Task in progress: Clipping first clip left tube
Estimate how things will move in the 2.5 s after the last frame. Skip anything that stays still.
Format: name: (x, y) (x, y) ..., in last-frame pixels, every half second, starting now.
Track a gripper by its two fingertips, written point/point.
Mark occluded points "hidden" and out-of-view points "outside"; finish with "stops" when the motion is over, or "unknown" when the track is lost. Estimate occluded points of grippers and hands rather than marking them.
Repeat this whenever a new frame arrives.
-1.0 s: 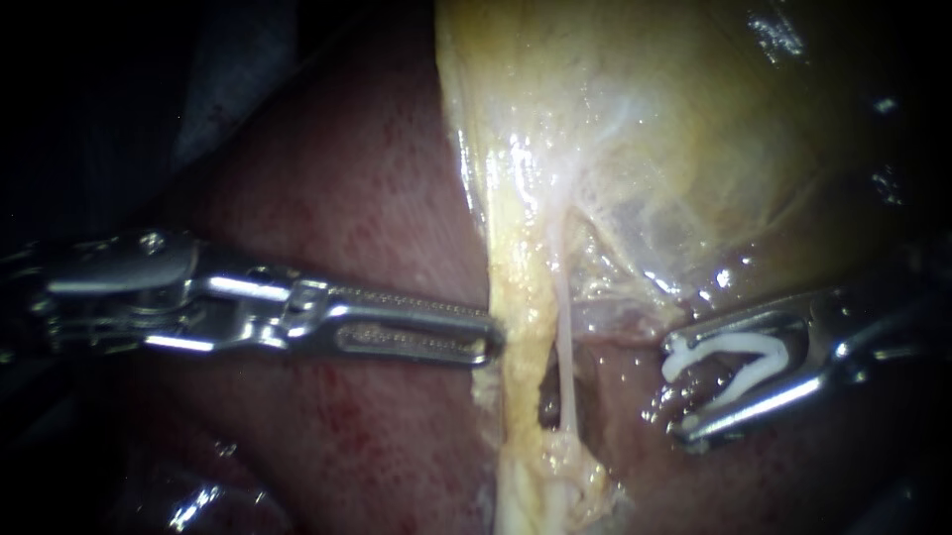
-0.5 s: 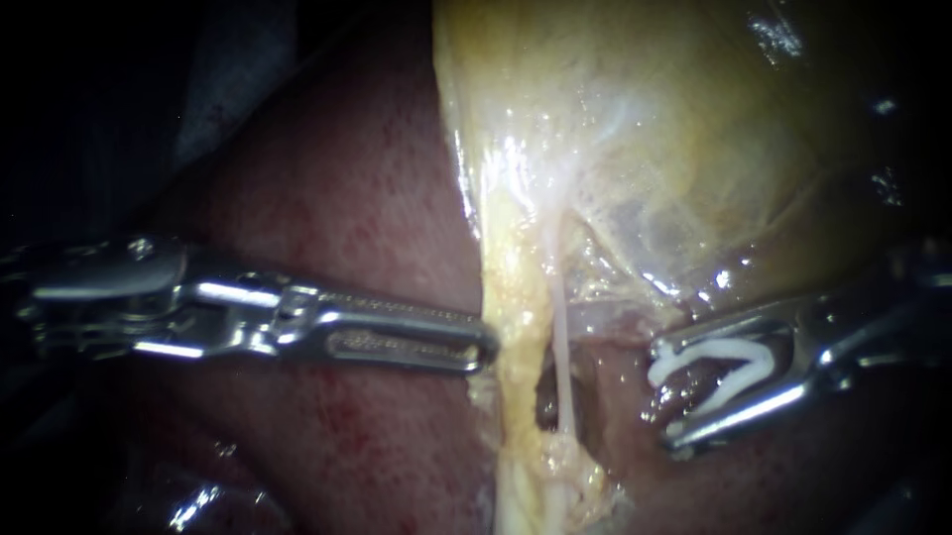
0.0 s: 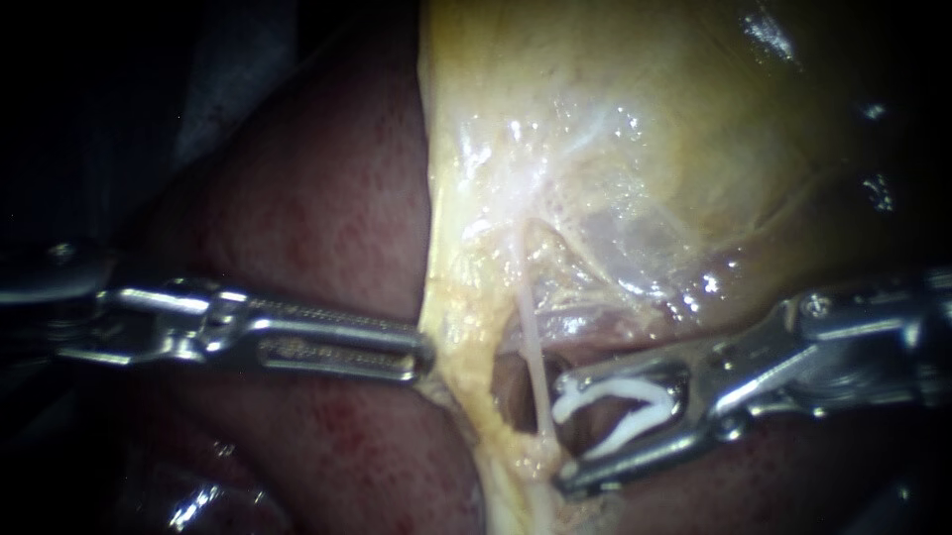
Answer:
white surgical clip: (613, 418) (556, 416) (534, 412) (513, 417) (492, 428) (471, 440)
right gripper: (558, 385)/(559, 484) (506, 385)/(498, 477) (487, 381)/(481, 471) (468, 387)/(462, 473) (449, 400)/(441, 481) (430, 414)/(420, 489)

